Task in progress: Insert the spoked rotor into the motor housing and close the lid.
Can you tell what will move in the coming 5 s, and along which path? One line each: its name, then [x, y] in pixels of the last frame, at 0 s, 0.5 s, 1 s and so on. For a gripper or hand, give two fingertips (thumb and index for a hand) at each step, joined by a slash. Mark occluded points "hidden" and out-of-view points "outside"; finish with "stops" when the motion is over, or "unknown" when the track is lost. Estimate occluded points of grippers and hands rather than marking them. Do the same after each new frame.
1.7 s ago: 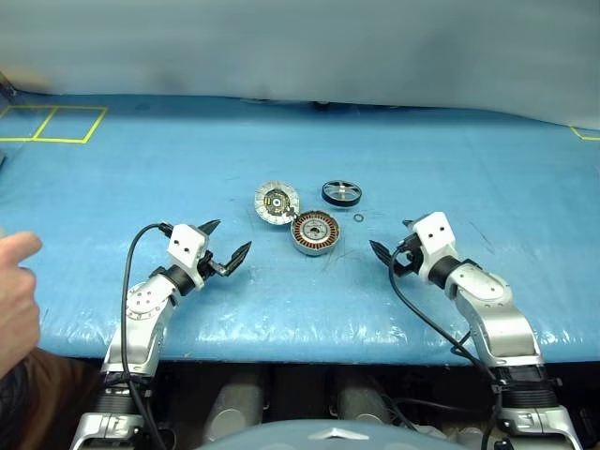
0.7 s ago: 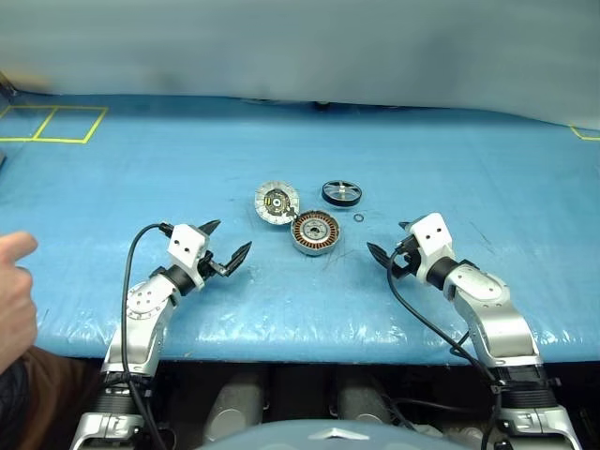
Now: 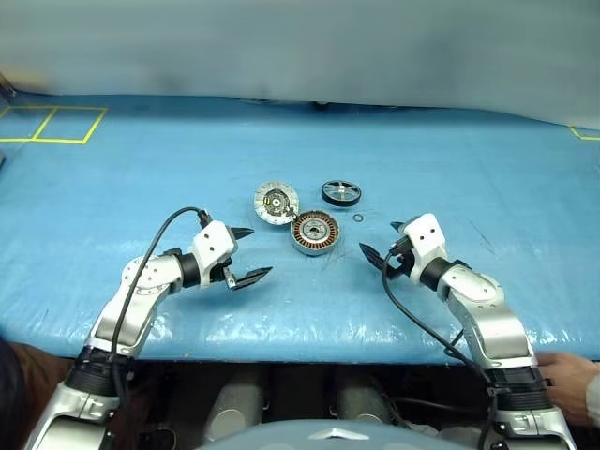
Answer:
motor housing with copper coils: [315, 233] [316, 233] [317, 233] [317, 233] [317, 233] [318, 233] [312, 234] [303, 237] [295, 247] [292, 255] [288, 262]
left gripper: [254, 231]/[273, 267] [292, 211]/[287, 248] [315, 206]/[294, 242] [319, 218]/[292, 253] [324, 224]/[292, 258] [330, 229]/[294, 261] [324, 229]/[289, 259] [315, 228]/[282, 257] [304, 234]/[272, 260] [297, 238]/[267, 264] [289, 242]/[262, 267]
right gripper: [390, 223]/[359, 243] [380, 230]/[349, 251] [371, 236]/[339, 257] [368, 239]/[334, 257] [369, 240]/[334, 258] [371, 244]/[336, 261] [373, 244]/[338, 262] [375, 244]/[339, 262] [372, 245]/[337, 264] [367, 242]/[333, 262] [362, 240]/[329, 260]
human hand with striped sleeve on the right: [532, 358]/[541, 384] [512, 348]/[522, 376] [494, 343]/[505, 371] [485, 345]/[494, 371] [485, 345]/[493, 370] [486, 345]/[493, 370] [484, 343]/[492, 368] [481, 340]/[490, 365] stops

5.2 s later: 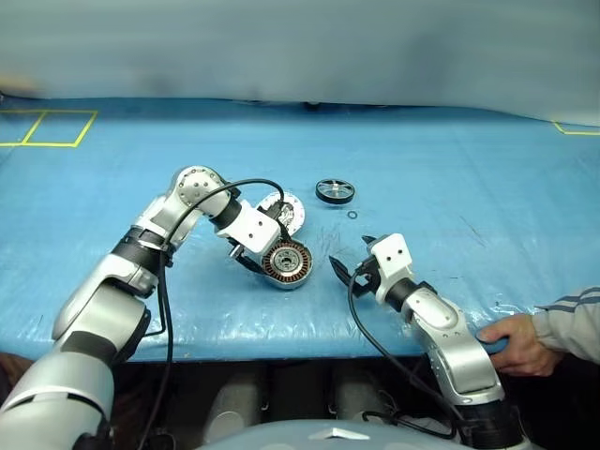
small dark ring washer: [352, 215] [351, 215] [348, 215] [349, 214] hidden hidden [361, 256] [339, 254] [317, 253] [290, 254] [279, 263]
left gripper: [292, 242]/[267, 275] [273, 233]/[274, 264] [255, 228]/[273, 257] [247, 233]/[268, 258] [246, 234]/[268, 259] [247, 234]/[268, 260] [250, 237]/[270, 263] [248, 243]/[268, 271] [247, 249]/[266, 279] [247, 253]/[265, 285] [247, 255]/[266, 287]
right gripper: [362, 236]/[329, 256] [358, 231]/[333, 242] [352, 225]/[332, 231] [342, 223]/[330, 225] [346, 232]/[338, 232] [355, 245]/[349, 242] [355, 256]/[349, 256] [337, 253]/[330, 256] [318, 250]/[312, 256] [293, 249]/[287, 259] [281, 257]/[275, 265]
human hand on the left: outside outside [5, 199]/[40, 229] [13, 193]/[47, 223] [8, 225]/[39, 246] [0, 270]/[26, 282] [0, 307]/[17, 316] outside outside outside outside
human hand with plain beige sleeve on the right: outside outside [381, 203]/[380, 195] [357, 210]/[352, 205] [439, 209]/[435, 199] [558, 212]/[558, 194] outside outside outside outside outside

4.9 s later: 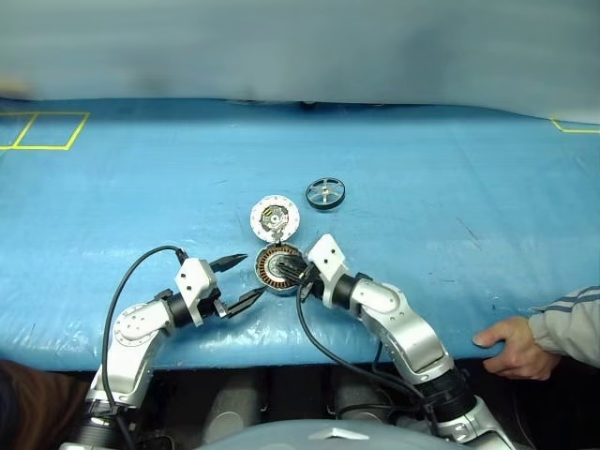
right gripper: [281, 257]/[276, 264] [280, 258]/[272, 267] [280, 258]/[274, 267] [283, 255]/[272, 268] [281, 255]/[274, 265] [277, 255]/[275, 260] [276, 256]/[274, 260] [278, 248]/[276, 253] [313, 212]/[307, 218] [335, 184]/[326, 192] [334, 186]/[327, 193]

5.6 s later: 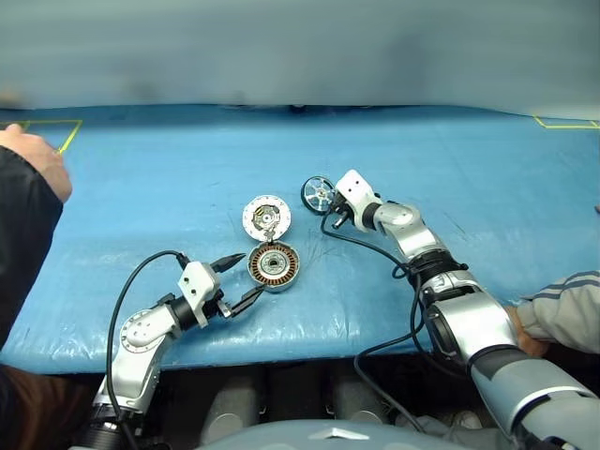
black-rimmed spoked rotor: [320, 195] [311, 210] [297, 236] [287, 250] [282, 256] [281, 261] stops
right gripper: [332, 189]/[327, 194] [325, 212]/[321, 217] [311, 244]/[308, 248] [302, 255]/[299, 261] [296, 260]/[293, 265] [297, 260]/[294, 271] [298, 260]/[294, 276] [291, 256]/[288, 266] [283, 253]/[282, 257] [284, 249]/[282, 253] [288, 248]/[287, 251]
human hand with striped sleeve on the right: [471, 327]/[483, 350] [472, 330]/[484, 354] [473, 334]/[485, 359] [472, 336]/[483, 360] [472, 337]/[484, 361] [474, 340]/[487, 362] [475, 341]/[490, 364] [474, 341]/[487, 364] stops

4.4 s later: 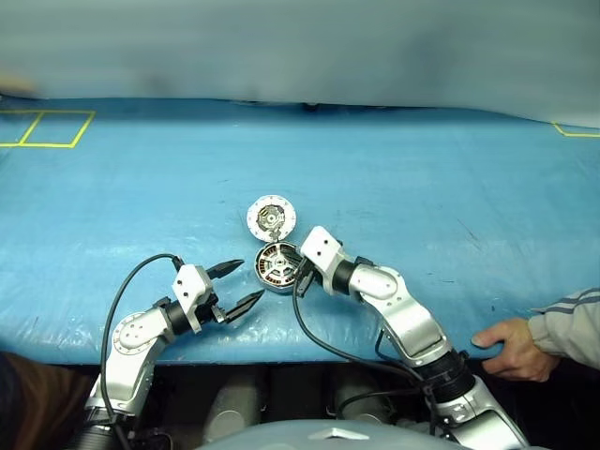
round silver lid with circuit board: [272, 217] [272, 217] [272, 217] [272, 217] [272, 217] [273, 217] [275, 216] [290, 213] [294, 226] [303, 240] [301, 249]
left gripper: [244, 261]/[264, 290] [245, 261]/[265, 291] [245, 261]/[265, 291] [233, 253]/[256, 278] [229, 247]/[240, 258] [232, 228]/[235, 231] [245, 210]/[248, 213] [276, 193]/[278, 197] [300, 207]/[303, 211] [297, 233]/[300, 237] [288, 250]/[291, 254]
right gripper: [282, 249]/[280, 253] [291, 247]/[289, 251] [279, 248]/[278, 252] [279, 251]/[278, 256] [285, 242]/[283, 246] [296, 239]/[294, 243] [294, 255]/[292, 259] [292, 262]/[290, 266] [312, 250]/[310, 254] [341, 217]/[338, 220] [331, 221]/[328, 225]

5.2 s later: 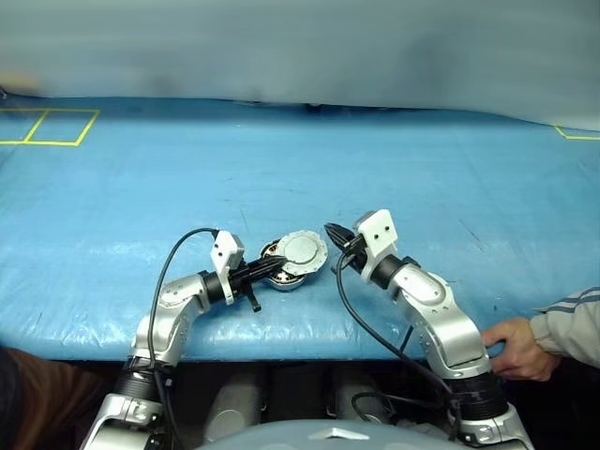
round silver lid with circuit board: [301, 252] [299, 255] [299, 255] [298, 256] [297, 257] [289, 258] [286, 261] [281, 262] [281, 260] [278, 259] [274, 259]
left gripper: [285, 257]/[288, 261] [266, 238]/[269, 243] [267, 263]/[269, 268] [269, 277]/[271, 281] [270, 280]/[272, 283] [267, 281]/[269, 286] [268, 285]/[270, 290] stops
right gripper: [327, 223]/[324, 227] [312, 233]/[309, 236] [312, 231]/[285, 261] [305, 238]/[278, 266] [305, 240]/[283, 262] [297, 240]/[274, 261] [297, 244]/[273, 265] [292, 244]/[267, 264] [291, 242]/[266, 262] [289, 241]/[264, 261] [284, 242]/[260, 262]
human hand with striped sleeve on the right: [478, 339]/[486, 364] [474, 339]/[484, 364] [473, 339]/[484, 364] [474, 339]/[484, 364] [474, 339]/[484, 364] [473, 338]/[483, 363] [474, 339]/[484, 364] [471, 336]/[481, 361] stops

